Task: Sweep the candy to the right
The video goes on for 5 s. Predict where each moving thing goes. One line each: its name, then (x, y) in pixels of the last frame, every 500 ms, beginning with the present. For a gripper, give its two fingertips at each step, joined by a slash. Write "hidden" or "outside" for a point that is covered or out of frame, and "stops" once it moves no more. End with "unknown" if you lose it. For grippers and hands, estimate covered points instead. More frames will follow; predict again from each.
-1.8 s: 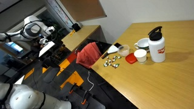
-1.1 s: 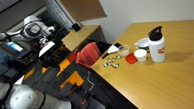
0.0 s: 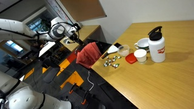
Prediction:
gripper: (85, 46)/(81, 45) (89, 48)/(85, 47) (91, 48)/(88, 46) (100, 50)/(96, 48) (104, 53)/(101, 50) (105, 53)/(101, 50) (106, 54)/(103, 52) (107, 55)/(104, 52) (108, 55)/(105, 53) (108, 55)/(107, 54) (107, 54)/(105, 53)

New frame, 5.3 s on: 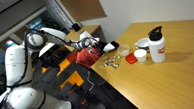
white brush with black handle: (108, 48) (101, 47) (93, 50) (89, 51) (90, 51) (92, 47) (94, 48) (95, 50) (96, 52) (99, 54) (103, 56)
gripper: (103, 53)/(102, 52) (96, 52)/(95, 50) (89, 54)/(88, 54) (84, 55)/(82, 56) (86, 54)/(85, 56) (89, 48)/(88, 50) (93, 47)/(91, 50) (94, 48)/(92, 51) (95, 50)/(93, 52) (98, 52)/(96, 55) (101, 54)/(99, 56)

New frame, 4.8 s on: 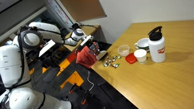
white brush with black handle: (101, 55) (105, 57) (109, 60) (111, 61) (106, 56) (100, 51) (104, 52) (108, 54) (110, 57) (111, 59) (112, 61)
pile of wrapped candies: (112, 62) (112, 62) (113, 63) (114, 65) (115, 65) (115, 65) (115, 65) (115, 65) (115, 65) stops
gripper: (100, 53)/(98, 55) (103, 56)/(100, 58) (107, 58)/(104, 61) (111, 59)/(108, 62) (102, 51)/(99, 54) (97, 48)/(95, 51) (102, 53)/(100, 55) (104, 56)/(102, 58) (105, 59)/(103, 60) (106, 61)/(103, 62) (108, 64)/(105, 65)

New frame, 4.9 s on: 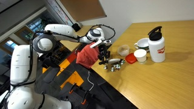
white brush with black handle: (112, 61) (111, 59) (110, 58) (105, 59) (100, 60) (95, 62) (98, 62) (102, 62) (105, 63) (110, 63) (116, 66)
pile of wrapped candies: (116, 66) (116, 67) (116, 67) (116, 67) (116, 67) (116, 67) (116, 67) (116, 67) (116, 67) (117, 67) (119, 69)
gripper: (107, 63)/(104, 64) (110, 68)/(107, 69) (108, 63)/(105, 65) (98, 58)/(95, 60) (98, 60)/(95, 63) (98, 61)/(96, 64) (102, 61)/(99, 63) (106, 60)/(104, 63) (109, 60)/(107, 62) (113, 59)/(111, 62) (119, 63)/(116, 66)

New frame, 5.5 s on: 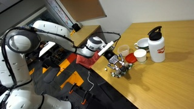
white brush with black handle: (122, 69) (128, 73) (125, 69) (110, 64) (100, 63) (106, 65) (111, 67) (117, 69) (123, 72) (130, 74) (125, 69)
pile of wrapped candies: (122, 72) (127, 75) (127, 76) (127, 76) (127, 76) (128, 76) (128, 76) (129, 76) (131, 78) (133, 80) (134, 80)
gripper: (125, 68)/(122, 71) (131, 73)/(127, 76) (128, 70)/(124, 73) (111, 65)/(108, 67) (102, 63)/(99, 66) (105, 64)/(102, 67) (111, 65)/(109, 68) (118, 65)/(115, 68) (128, 70)/(124, 74) (135, 74)/(130, 78) (129, 66)/(125, 70)

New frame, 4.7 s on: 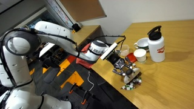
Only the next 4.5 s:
white brush with black handle: (132, 75) (122, 65) (120, 58) (122, 60) (128, 66) (133, 71) (136, 73) (137, 73) (136, 70) (119, 64)
red plastic lid: (131, 58) (131, 58) (131, 58) (131, 58) (132, 59) (134, 61) (134, 62) (134, 62) (133, 62) (131, 61)
gripper: (134, 73)/(130, 77) (124, 62)/(121, 66) (119, 57)/(116, 60) (124, 61)/(120, 64) (130, 67)/(126, 70) (135, 73)/(130, 75) (138, 76)/(132, 78) (138, 76)/(133, 78) (142, 73)/(136, 76) (121, 65)/(117, 67)

